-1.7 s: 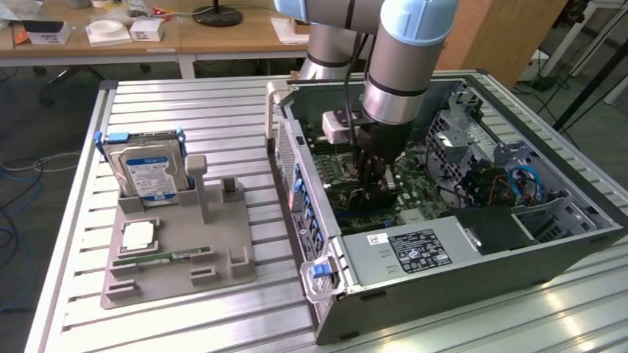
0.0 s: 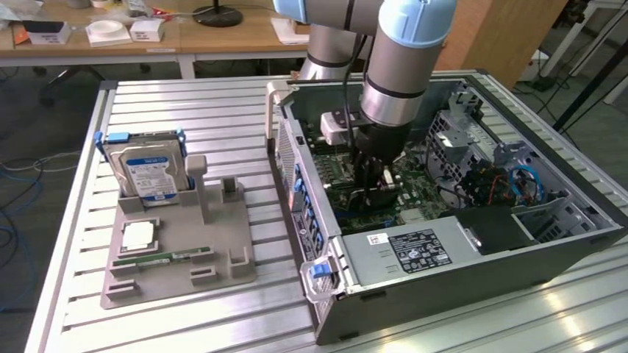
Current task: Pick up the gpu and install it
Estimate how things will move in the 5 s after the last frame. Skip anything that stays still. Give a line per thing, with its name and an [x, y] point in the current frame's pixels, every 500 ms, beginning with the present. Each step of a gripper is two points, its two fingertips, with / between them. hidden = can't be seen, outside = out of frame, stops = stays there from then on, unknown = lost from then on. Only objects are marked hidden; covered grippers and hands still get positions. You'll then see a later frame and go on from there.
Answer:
gripper: [357, 193]/[364, 208] [357, 190]/[365, 208] [358, 186]/[367, 204] [359, 181]/[368, 199] [360, 178]/[369, 196] [360, 179]/[369, 196] [362, 183]/[367, 193] [364, 187]/[365, 189] stops

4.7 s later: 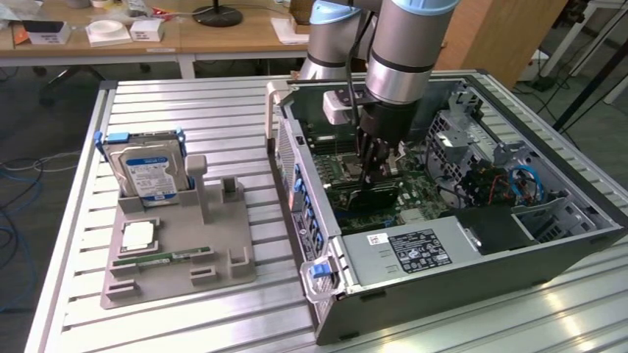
gripper: [364, 188]/[364, 188] [364, 188]/[364, 188] [363, 189]/[363, 189] [362, 192]/[362, 192] [363, 187]/[363, 187] [362, 181]/[362, 182] [359, 180]/[359, 180] [354, 180]/[354, 181] [349, 180]/[349, 180] [346, 180]/[346, 180] [342, 179]/[342, 179]

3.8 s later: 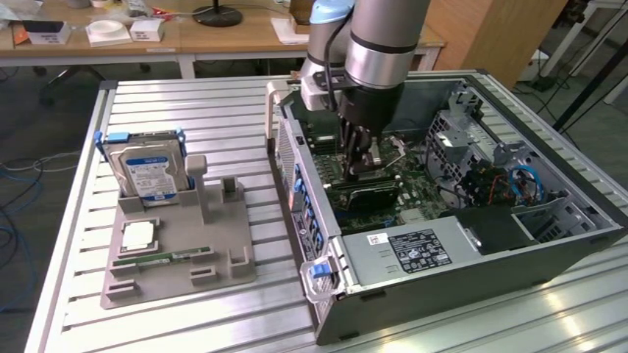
gripper: [350, 180]/[350, 181] [348, 180]/[348, 180] [343, 179]/[343, 180] [340, 178]/[340, 178] [334, 178]/[334, 178] [328, 178]/[328, 178] [324, 179]/[325, 179] [322, 180]/[322, 181] stops

